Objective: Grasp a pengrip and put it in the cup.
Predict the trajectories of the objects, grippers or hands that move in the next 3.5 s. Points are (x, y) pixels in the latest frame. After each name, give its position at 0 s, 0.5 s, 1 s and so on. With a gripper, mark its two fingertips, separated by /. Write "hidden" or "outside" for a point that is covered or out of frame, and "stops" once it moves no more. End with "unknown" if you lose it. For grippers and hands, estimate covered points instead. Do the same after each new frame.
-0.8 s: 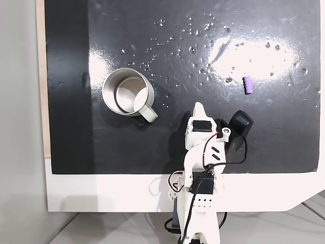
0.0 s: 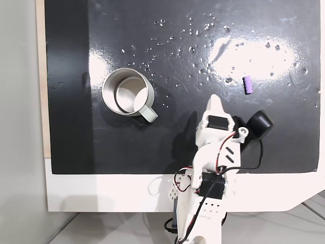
purple pen grip: (247, 85) hidden (247, 85) hidden hidden hidden hidden (137, 83)
gripper: (218, 99)/(218, 99) (232, 96)/(242, 85) (241, 97)/(254, 86) (242, 93)/(253, 83) (241, 93)/(247, 87) (246, 90)/(246, 90) (203, 82)/(204, 81) (126, 98)/(126, 98)

